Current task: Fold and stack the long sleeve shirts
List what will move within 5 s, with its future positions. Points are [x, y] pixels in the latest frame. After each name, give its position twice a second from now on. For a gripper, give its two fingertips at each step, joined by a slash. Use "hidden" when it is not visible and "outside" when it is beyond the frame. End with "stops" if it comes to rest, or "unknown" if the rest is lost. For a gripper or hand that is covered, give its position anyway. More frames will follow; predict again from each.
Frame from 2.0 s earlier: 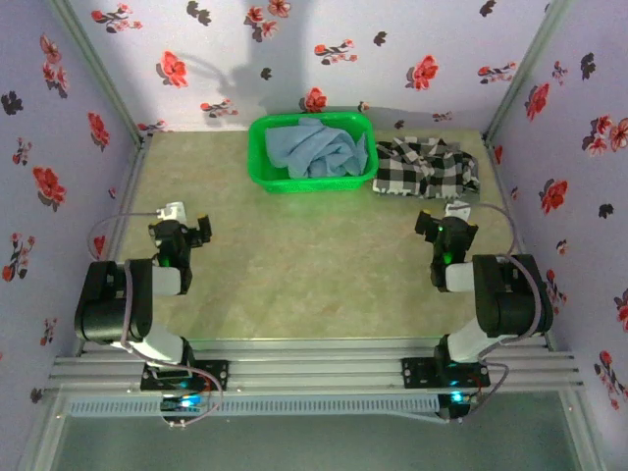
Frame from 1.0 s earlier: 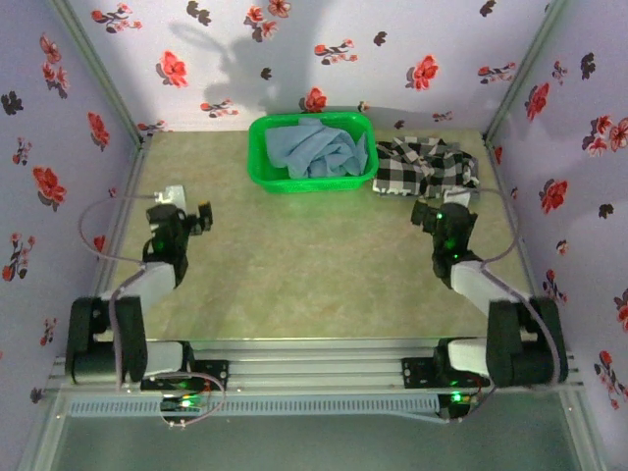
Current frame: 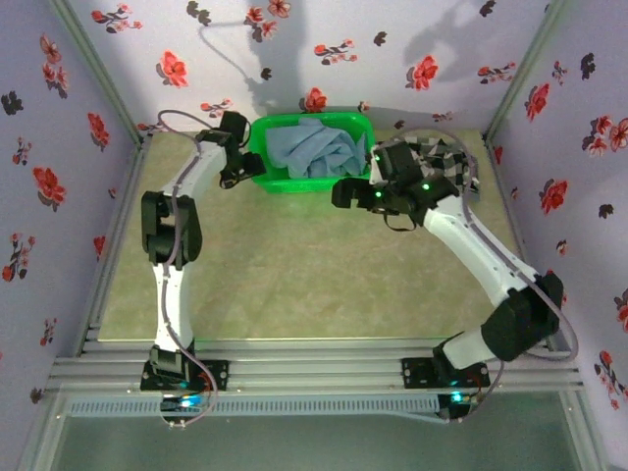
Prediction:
green plastic basket: [312, 152] [305, 174] [295, 204] [235, 204] [183, 186] [167, 173] [162, 167] stops
light blue long sleeve shirt: [316, 150] [307, 173] [303, 201] [318, 135] [350, 156] [357, 235] [322, 251] [320, 251] [320, 251] [320, 251] [311, 234]
robot's left gripper: [238, 181]/[259, 173] [244, 204]/[249, 201] [247, 257]/[251, 253] [208, 256]/[210, 251] [184, 234]/[183, 229] [177, 221]/[175, 216] [182, 219]/[174, 187] [173, 202]/[174, 165] [257, 223]/[285, 204] [289, 247]/[308, 242] [284, 249]/[285, 249]
robot's right gripper: [339, 196]/[372, 201] [319, 178]/[353, 180] [291, 228]/[314, 226] [291, 142]/[293, 142] [393, 164]/[395, 164] [357, 224]/[359, 224] [307, 204]/[331, 205] [361, 204]/[389, 207] [365, 254]/[389, 261] [372, 246]/[392, 249] [376, 228]/[377, 228]

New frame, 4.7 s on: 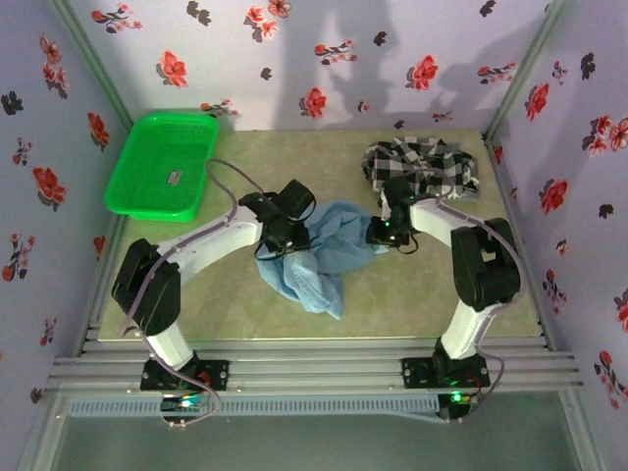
light blue long sleeve shirt: [320, 251] [306, 222] [282, 178] [261, 138] [271, 154] [287, 201] [241, 174] [261, 207] [286, 227] stops
robot's left gripper: [292, 249]/[302, 246] [268, 230]/[268, 230] [213, 109]/[213, 109] [204, 61]/[204, 61] [176, 53]/[177, 53] [256, 123]/[256, 123] [159, 99]/[159, 99] [276, 162]/[276, 162] [337, 192]/[360, 176] [205, 206]/[236, 187] [198, 272]/[228, 252]
robot's right gripper: [371, 241]/[381, 242] [384, 201]/[385, 201] [413, 111]/[414, 111] [437, 35]/[438, 35] [395, 59]/[395, 59] [408, 86]/[409, 86] [341, 109]/[342, 109] [388, 127]/[395, 131] [407, 171]/[434, 190] [326, 251]/[351, 270] [292, 254]/[313, 272]

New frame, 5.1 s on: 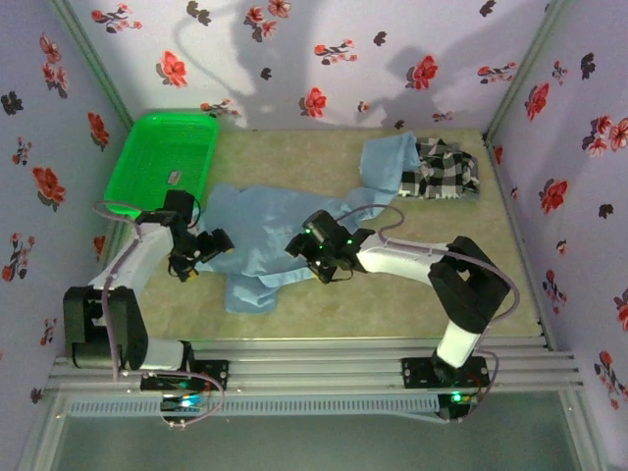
light blue long sleeve shirt: [290, 227] [291, 227] [291, 226] [288, 223] [270, 201] [273, 191] [283, 185] [311, 195] [337, 206] [339, 207] [339, 213]
robot's left gripper: [198, 272]/[227, 251] [211, 270]/[224, 259] [216, 255]/[216, 255] [214, 251]/[214, 251] [198, 169]/[199, 169] [141, 56]/[141, 56] [252, 143]/[252, 143] [342, 194]/[366, 184] [251, 202]/[283, 196] [234, 209]/[264, 202] [222, 219]/[251, 210]
robot's right gripper: [292, 253]/[312, 271] [298, 260]/[315, 275] [300, 261]/[319, 278] [305, 263]/[309, 267] [306, 161]/[307, 162] [294, 57]/[294, 57] [363, 96]/[364, 97] [437, 175]/[454, 198] [334, 276]/[359, 284] [306, 290]/[328, 292] [362, 315]/[380, 316]

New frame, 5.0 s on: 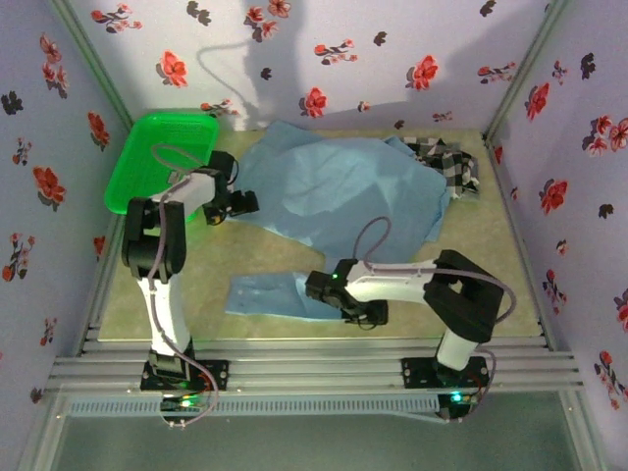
green plastic basket: [163, 166] [163, 166] [162, 166] [158, 165] [158, 164] [155, 158] [152, 159] [153, 161] stops
light blue long sleeve shirt: [339, 213] [339, 216] [339, 216] [337, 216] [337, 216] [337, 216] [342, 217] [345, 224] [346, 231] stops
robot's left gripper: [221, 219]/[251, 210] [209, 227]/[238, 212] [222, 217]/[243, 199] [217, 216]/[237, 199] [222, 206]/[235, 196] [230, 203]/[230, 203] [228, 217]/[228, 217] [225, 205]/[232, 197] [212, 253]/[234, 236] [221, 276]/[236, 264] [226, 280]/[238, 269]
robot's right gripper: [363, 315]/[381, 316] [418, 306]/[441, 315] [376, 293]/[398, 307] [348, 298]/[370, 311] [348, 304]/[371, 318] [346, 312]/[365, 323] [384, 312]/[385, 312] [430, 322]/[431, 323] [433, 325]/[434, 325] [426, 323]/[428, 323] [424, 320]/[425, 321]

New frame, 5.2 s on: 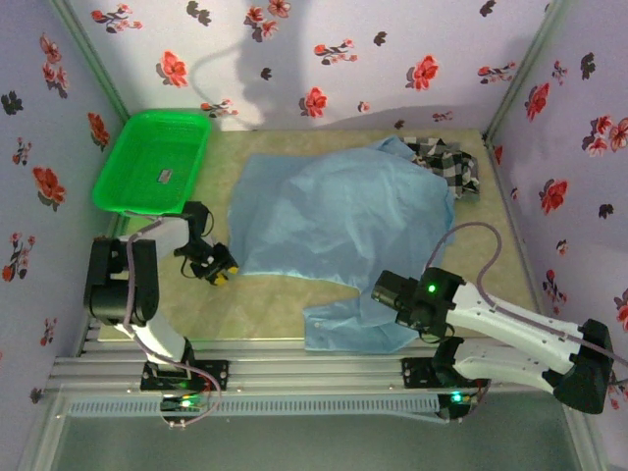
light blue long sleeve shirt: [346, 231] [349, 228] [352, 225] [353, 221] [350, 217] [349, 212] [349, 210] [349, 210] [349, 210] [349, 207] [346, 203]
robot's left gripper: [228, 279]/[235, 272] [229, 261]/[229, 261] [227, 239]/[227, 239] [228, 228]/[228, 228] [230, 223]/[230, 223] [232, 215]/[232, 215] [227, 205]/[245, 188] [239, 239]/[263, 222] [255, 230]/[278, 213] [225, 224]/[249, 206] [221, 223]/[246, 205]
robot's right gripper: [422, 319]/[422, 320] [419, 312]/[420, 312] [435, 289]/[436, 290] [443, 267]/[444, 267] [447, 245]/[448, 245] [441, 226]/[442, 226] [420, 195]/[446, 202] [370, 290]/[402, 292] [359, 314]/[382, 316] [367, 283]/[368, 283] [332, 194]/[333, 195]

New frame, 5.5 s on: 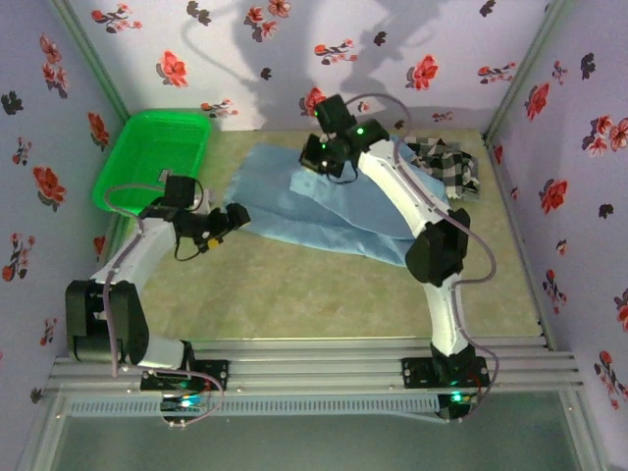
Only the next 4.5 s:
light blue long sleeve shirt: [344, 198] [344, 198] [344, 199] [344, 199] [344, 200] [343, 206] [340, 213] stops
robot's left gripper: [223, 239]/[248, 221] [230, 246]/[253, 226] [237, 245]/[258, 222] [242, 227]/[252, 214] [246, 222]/[246, 221] [245, 228]/[245, 227] [233, 241]/[233, 241] [242, 258]/[243, 258] stops
robot's right gripper: [307, 166]/[308, 167] [292, 156]/[293, 157] [319, 137]/[334, 145] [422, 215]/[448, 231] [422, 258]/[436, 278] [423, 271]/[425, 275] [437, 269]/[443, 279] [420, 273]/[435, 288] [417, 276]/[429, 291] [427, 270]/[431, 276]

